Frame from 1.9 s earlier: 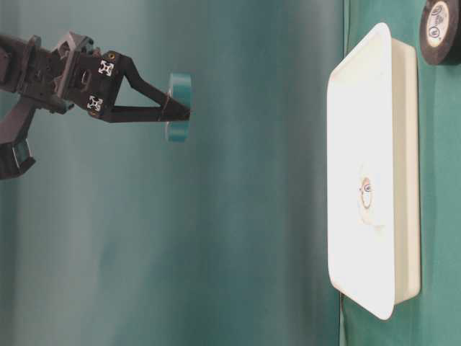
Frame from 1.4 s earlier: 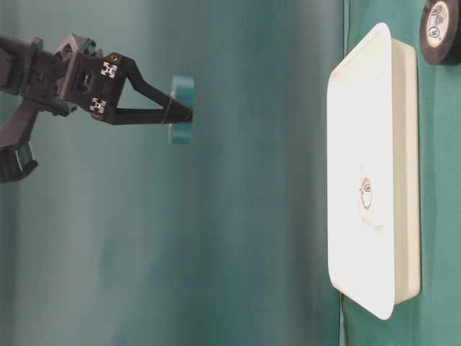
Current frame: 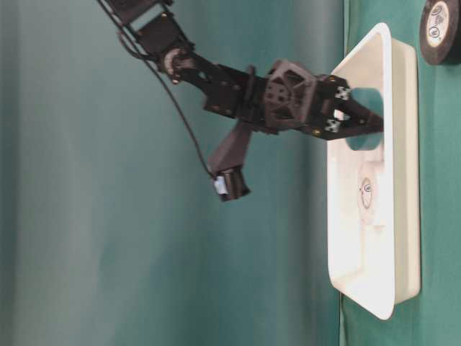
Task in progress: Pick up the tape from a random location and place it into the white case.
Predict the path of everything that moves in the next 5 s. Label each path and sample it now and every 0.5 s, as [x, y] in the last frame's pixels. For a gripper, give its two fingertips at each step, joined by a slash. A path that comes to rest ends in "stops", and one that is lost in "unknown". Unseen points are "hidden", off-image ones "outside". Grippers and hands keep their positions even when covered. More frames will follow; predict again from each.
green tape roll: [365, 119] [374, 115] [377, 114] stops
right gripper: [384, 125]/[380, 123] [390, 122]/[385, 121] [379, 130]/[373, 129] [300, 116]/[295, 116] [220, 102]/[217, 103] [212, 115]/[202, 119] [203, 115]/[190, 124] [194, 107]/[181, 123] stops

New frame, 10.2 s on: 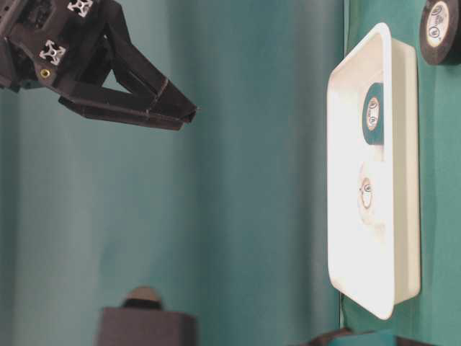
right gripper: [197, 112]/[182, 125] [202, 112]/[186, 124] [209, 112]/[191, 124] [212, 112]/[194, 124] [212, 112]/[195, 124] [213, 112]/[196, 124] [216, 111]/[199, 122] [218, 109]/[201, 120] stops

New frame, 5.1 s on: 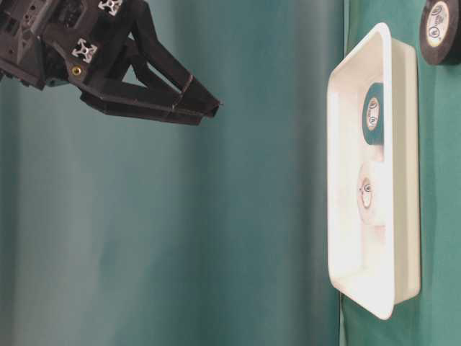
red tape roll: hidden [105, 312] [133, 297] [151, 270] [182, 232] [227, 232] [285, 242] [342, 252] [380, 251] [385, 249] [385, 249]
left gripper: outside [119, 308]/[127, 296] [142, 292]/[146, 286] [159, 265]/[161, 261] [190, 228]/[189, 225] [236, 227]/[233, 224] [292, 238]/[287, 234] [348, 249]/[341, 244] [373, 250]/[349, 243] [366, 255]/[338, 247] [311, 256]/[287, 245]

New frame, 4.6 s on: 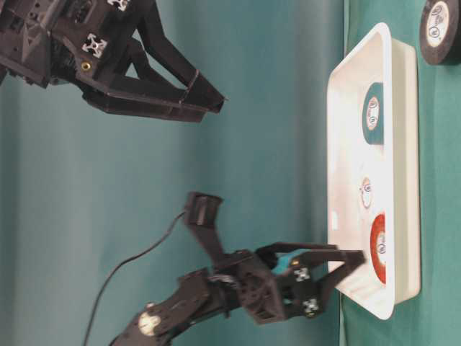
right gripper: [224, 103]/[203, 117] [224, 103]/[203, 117] [224, 103]/[203, 117] [224, 103]/[203, 117] [224, 103]/[203, 117] [223, 105]/[202, 119] [225, 79]/[206, 96] [205, 29]/[189, 54] [187, 5]/[174, 34] [183, 3]/[172, 33] [183, 2]/[172, 29]
left gripper: [364, 257]/[337, 249] [300, 256]/[277, 244] [213, 254]/[197, 242] [206, 297]/[196, 272] [203, 336]/[198, 301] [205, 345]/[200, 316] [205, 345]/[198, 324] [195, 345]/[188, 328] [192, 345]/[184, 328] [191, 345]/[184, 327] [187, 345]/[181, 332]

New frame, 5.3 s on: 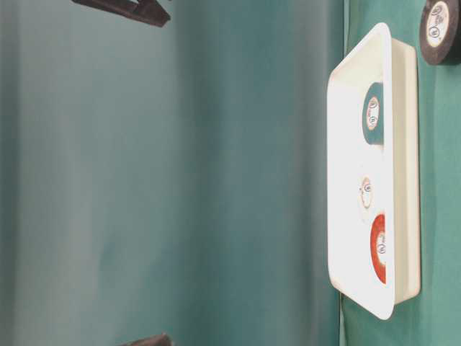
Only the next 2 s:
right gripper: [179, 0]/[169, 21] [173, 0]/[162, 9] [172, 0]/[161, 4] stops

